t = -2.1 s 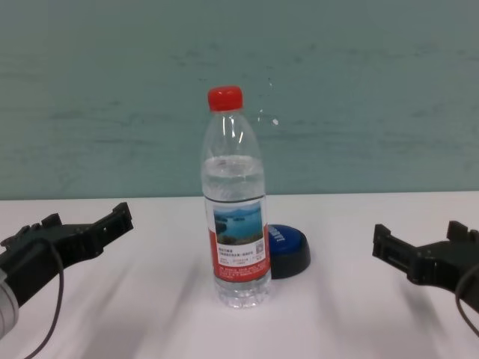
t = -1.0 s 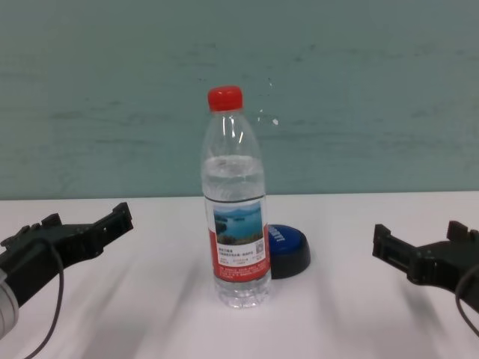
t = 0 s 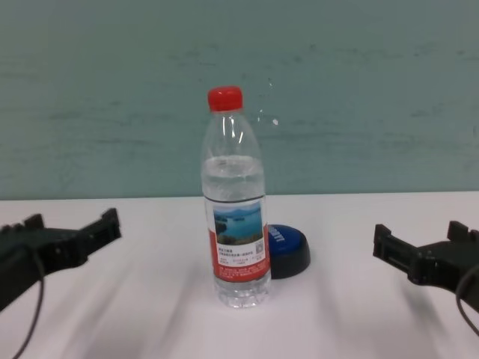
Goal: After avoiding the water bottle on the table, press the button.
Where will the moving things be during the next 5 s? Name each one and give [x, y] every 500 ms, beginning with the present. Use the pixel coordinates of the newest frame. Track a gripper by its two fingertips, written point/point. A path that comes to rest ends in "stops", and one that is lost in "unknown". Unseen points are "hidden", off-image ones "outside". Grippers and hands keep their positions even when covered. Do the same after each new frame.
robot's left gripper: [22, 204]/[96, 216] [3, 207]/[83, 226] [27, 217]/[105, 245] [62, 225]/[134, 263] [74, 230]/[144, 275] [70, 241]/[139, 288] [60, 250]/[130, 297] [58, 249]/[127, 296] [64, 227]/[129, 275] [86, 195]/[144, 242] [106, 178]/[161, 219]

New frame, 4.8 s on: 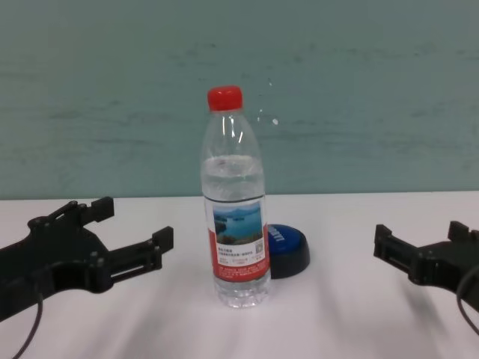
robot's left gripper: [99, 182]/[155, 226] [117, 176]/[171, 215] [134, 183]/[186, 221] [138, 194]/[189, 230] [140, 196]/[191, 231] [149, 195]/[199, 231] [153, 195]/[203, 231] [154, 194]/[205, 230] [154, 187]/[207, 227] [127, 188]/[183, 232] [72, 193]/[130, 240]

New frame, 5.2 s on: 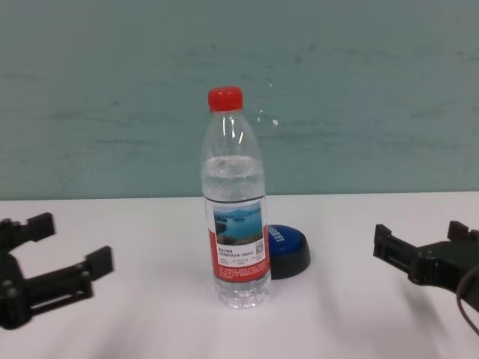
robot's left gripper: [49, 191]/[107, 239] [12, 176]/[68, 221] [20, 153]/[72, 190] [44, 143]/[93, 175] [63, 146]/[111, 174] [85, 150]/[132, 176] [112, 158]/[156, 184] [130, 165]/[172, 192] [148, 164]/[189, 191] [160, 166]/[200, 192] [161, 167]/[201, 193]

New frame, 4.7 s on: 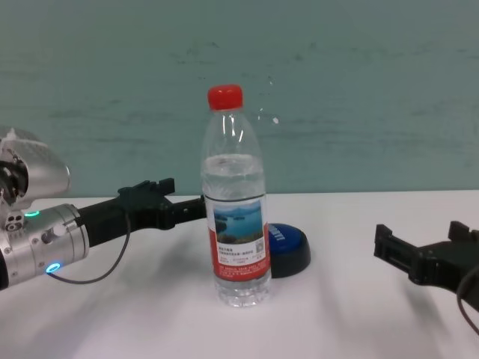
robot's left gripper: [162, 166]/[201, 193] [160, 167]/[200, 193] [145, 164]/[188, 190] [100, 159]/[149, 183] [51, 149]/[109, 175] [38, 143]/[103, 170] [65, 154]/[131, 183] [104, 174]/[168, 205] [125, 199]/[188, 236] [122, 201]/[187, 241] [112, 197]/[180, 235]

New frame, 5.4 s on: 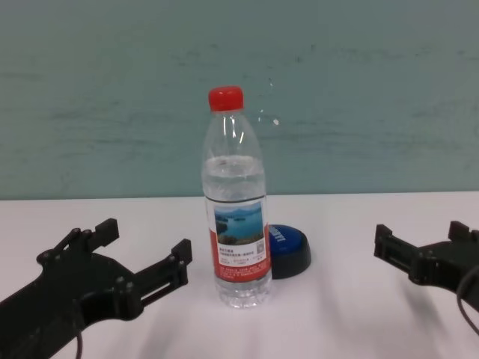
robot's left gripper: [105, 202]/[173, 239] [98, 213]/[167, 248] [99, 216]/[167, 252] [95, 215]/[163, 252] stops
robot's right gripper: [378, 223]/[446, 223] [378, 223]/[446, 223] [378, 223]/[446, 223] [378, 223]/[446, 223] [378, 223]/[446, 223] [378, 223]/[446, 223] [377, 223]/[446, 223] [373, 210]/[440, 209] [365, 187]/[430, 181] [357, 183]/[420, 170] [363, 206]/[424, 187]

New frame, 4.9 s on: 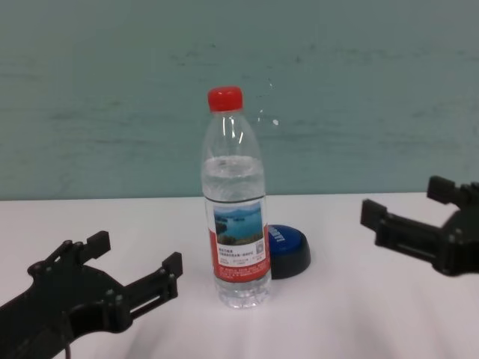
robot's right gripper: [362, 200]/[423, 182] [360, 228]/[419, 209] [347, 238]/[404, 221] [351, 237]/[408, 220] [377, 223]/[433, 207] [396, 219]/[451, 204] [405, 231]/[459, 217] [406, 227]/[459, 213] [397, 197]/[449, 186] [376, 174]/[426, 164] [363, 166]/[410, 157]

